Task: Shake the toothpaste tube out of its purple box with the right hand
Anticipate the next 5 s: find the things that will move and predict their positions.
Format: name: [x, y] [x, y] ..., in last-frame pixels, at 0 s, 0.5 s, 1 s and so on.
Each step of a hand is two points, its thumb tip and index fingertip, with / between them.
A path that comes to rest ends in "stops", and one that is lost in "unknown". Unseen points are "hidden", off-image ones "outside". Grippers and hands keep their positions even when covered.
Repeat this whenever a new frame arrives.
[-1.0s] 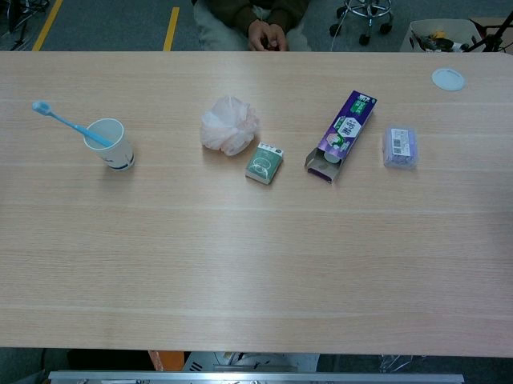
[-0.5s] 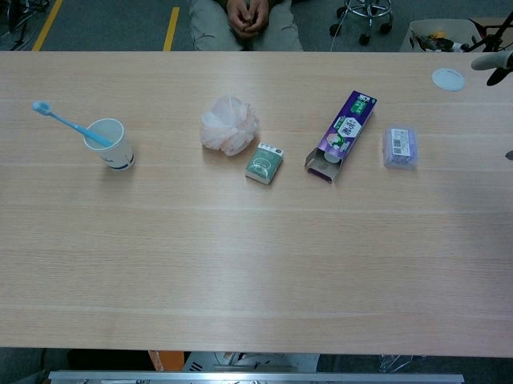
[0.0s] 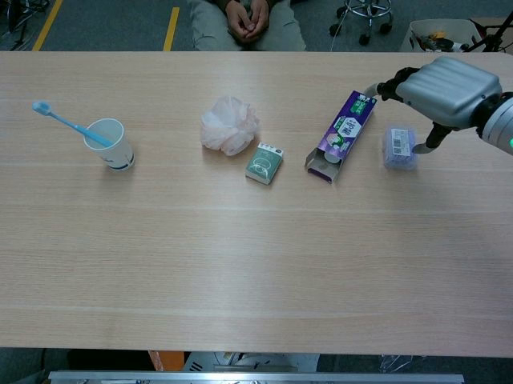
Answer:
purple toothpaste box: [344, 134] [344, 134] [344, 134] [341, 132] [337, 132] [337, 132] [337, 132] [333, 134] [327, 109] [350, 90] [360, 88]
purple toothpaste tube with white cap: [345, 134] [345, 134] [345, 134] [342, 133] [337, 133] [337, 133] [337, 133] [334, 135] [328, 112] [314, 149] [285, 206]
silver five-fingered robot hand: [414, 150]/[366, 94] [385, 153]/[339, 105] [362, 154]/[318, 111] [341, 154]/[300, 115] [347, 145]/[309, 99] [380, 133]/[348, 89] [372, 133]/[346, 99] [370, 136]/[350, 108] [371, 105]/[348, 78] [392, 69]/[361, 48] [409, 69]/[375, 45]
human hand on the left: [250, 26]/[251, 36] [254, 20]/[254, 29] [255, 8]/[255, 13] outside outside outside outside outside outside outside outside
human hand on the right: [253, 25]/[249, 37] [257, 19]/[256, 29] [259, 7]/[258, 13] outside outside outside outside outside outside outside outside

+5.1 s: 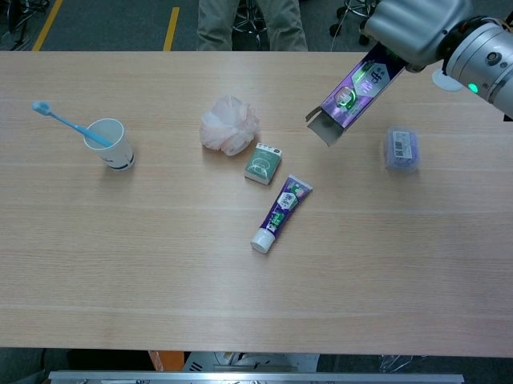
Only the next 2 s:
purple toothpaste box: [361, 89] [355, 134] [341, 116] [335, 109] [335, 109]
silver five-fingered robot hand: [411, 70]/[377, 45] [401, 129]/[377, 100] [405, 129]/[373, 76] outside outside

